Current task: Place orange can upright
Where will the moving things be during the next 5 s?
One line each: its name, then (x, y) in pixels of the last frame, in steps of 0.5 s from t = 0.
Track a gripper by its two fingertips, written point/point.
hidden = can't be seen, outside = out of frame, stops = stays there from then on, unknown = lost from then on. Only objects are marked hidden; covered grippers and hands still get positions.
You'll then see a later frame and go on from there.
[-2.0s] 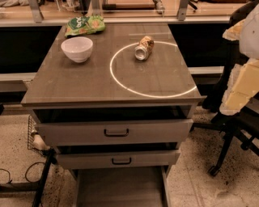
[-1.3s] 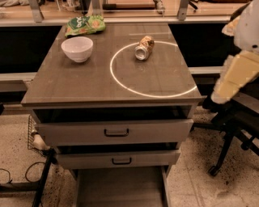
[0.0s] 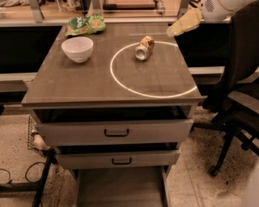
robot gripper: (169, 33)/(210, 17) (159, 25)/(203, 25) (154, 24)/(199, 29) (143, 22)/(187, 31) (135, 22)/(178, 32) (128, 24)/(172, 34) (123, 31)/(167, 39) (122, 40)/(167, 42) (123, 47)/(164, 46) (126, 52)/(161, 49) (130, 54)/(157, 51)

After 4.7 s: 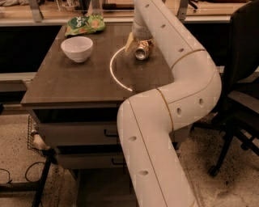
orange can: (144, 48) (144, 47) (143, 46) (143, 46) (142, 46) (146, 37) (151, 28) (157, 21) (160, 20) (157, 15) (158, 9)
robot gripper: (127, 53)/(159, 50) (132, 54)/(155, 51) (134, 54)/(153, 51) (134, 54)/(152, 51) (134, 54)/(152, 51) (137, 44)/(156, 41) (143, 36)/(162, 33) (149, 30)/(167, 27) (152, 29)/(171, 26) (149, 23)/(167, 21) (150, 17)/(168, 14)

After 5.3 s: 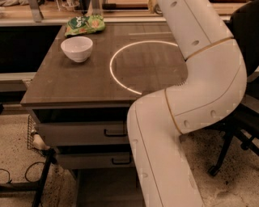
orange can: (159, 4) (161, 1) hidden hidden hidden hidden hidden (200, 2) (195, 2) (192, 3) (194, 2)
robot gripper: (151, 12)/(170, 9) (153, 8)/(172, 5) outside outside outside outside outside (185, 5)/(211, 8) (181, 6)/(206, 9) (179, 6)/(203, 9) (181, 5)/(205, 8)

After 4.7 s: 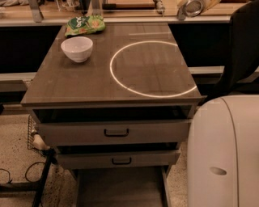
orange can: (193, 3) (195, 2) (198, 5) (199, 13) (195, 24) (191, 35) (185, 41) (181, 43) (183, 45) (186, 48) (185, 51)
robot gripper: (179, 6)/(203, 8) (183, 4)/(206, 7) (187, 8)/(206, 10) (190, 20)/(202, 18) (187, 38)/(195, 30) (183, 53)/(190, 42) (177, 58)/(184, 48) (172, 59)/(179, 50) (175, 62)/(181, 50) (179, 66)/(184, 51) (177, 69)/(183, 54)

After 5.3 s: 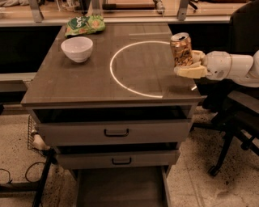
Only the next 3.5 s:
orange can: (183, 53) (179, 56) (174, 61) (172, 62) (171, 63) (169, 63) (166, 65) (145, 70)
robot gripper: (175, 71)/(181, 55) (172, 73)/(177, 58) (167, 77)/(173, 62) (166, 78)/(172, 63) (165, 78)/(171, 63) (164, 79)/(170, 63) (165, 82)/(168, 61) (170, 89)/(170, 57)

